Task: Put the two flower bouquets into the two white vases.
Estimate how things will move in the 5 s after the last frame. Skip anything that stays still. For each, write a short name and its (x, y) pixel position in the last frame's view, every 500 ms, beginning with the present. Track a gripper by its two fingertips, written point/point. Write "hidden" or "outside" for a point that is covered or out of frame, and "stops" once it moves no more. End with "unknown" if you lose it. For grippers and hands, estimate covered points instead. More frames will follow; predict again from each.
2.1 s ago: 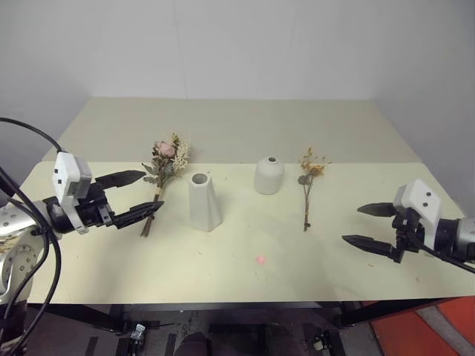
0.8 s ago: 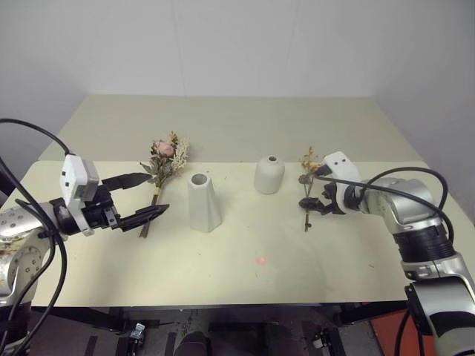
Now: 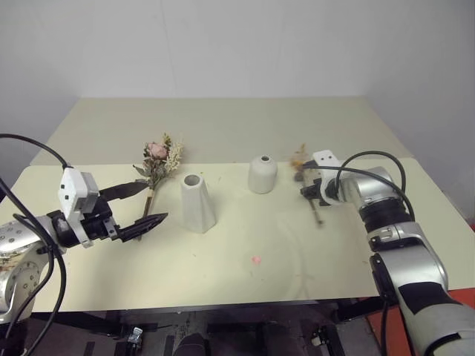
yellow dried flower bouquet: (306, 179) (312, 133) (330, 53) (306, 63) (299, 72) (290, 83) (285, 84) (280, 85) (276, 93) (270, 118) (269, 130)
left gripper: (149, 184)/(168, 214) (148, 183)/(167, 213) (145, 181)/(166, 210) (139, 186)/(160, 216) (139, 185)/(159, 215) (139, 188)/(159, 217) (139, 186)/(159, 216) (138, 185)/(159, 214) (138, 185)/(159, 214) (137, 184)/(159, 212) (129, 184)/(154, 204)
right gripper: (304, 186)/(301, 191) (310, 146)/(306, 150) (309, 81)/(305, 81) (284, 93)/(280, 91) (281, 101)/(276, 99) (274, 111)/(269, 108) (270, 112)/(266, 111) (266, 114)/(262, 113) (265, 118)/(258, 118) (269, 128)/(248, 131) (288, 154)/(264, 163)

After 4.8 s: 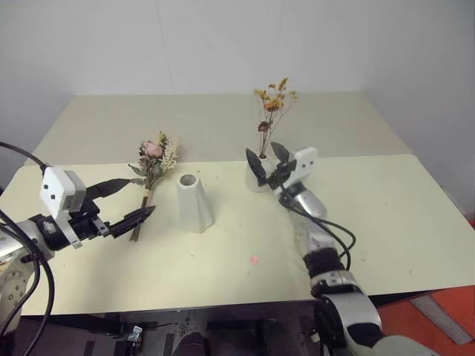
yellow dried flower bouquet: (269, 129) (269, 131) (273, 131) (275, 131) (279, 131) stops
pink rose bouquet: (152, 177) (155, 176) (158, 175) (159, 174) (153, 130) (122, 36) (152, 37) (163, 54) (175, 68) (188, 83) (185, 113)
left gripper: (131, 180)/(156, 206) (125, 189)/(151, 200) (143, 189)/(160, 196) (156, 188)/(163, 192) (153, 155)/(157, 157) (134, 50)/(139, 47) (168, 67)/(174, 64) (182, 92)/(188, 90) (192, 108)/(197, 106) (202, 123)/(208, 122) (202, 148)/(212, 147)
right gripper: (271, 142)/(246, 148) (315, 171)/(291, 185) (312, 177)/(289, 194) (317, 179)/(292, 196) (327, 177)/(301, 194) (322, 167)/(295, 190) (325, 169)/(297, 192) (329, 173)/(300, 195) (327, 176)/(300, 200) (323, 179)/(299, 205) (324, 178)/(300, 205)

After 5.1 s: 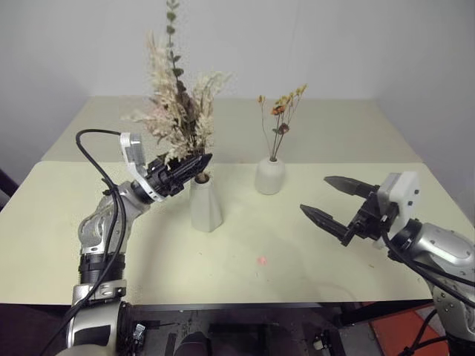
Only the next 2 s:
pink rose bouquet: (185, 122) (185, 128) (186, 131) stops
left gripper: (202, 155)/(212, 154) (168, 154)/(182, 171) (109, 168)/(126, 193) (81, 174)/(101, 201) (66, 178)/(89, 206)
right gripper: (324, 178)/(300, 205) (321, 180)/(298, 207) (337, 183)/(315, 209) (350, 192)/(331, 218) (355, 202)/(337, 228)

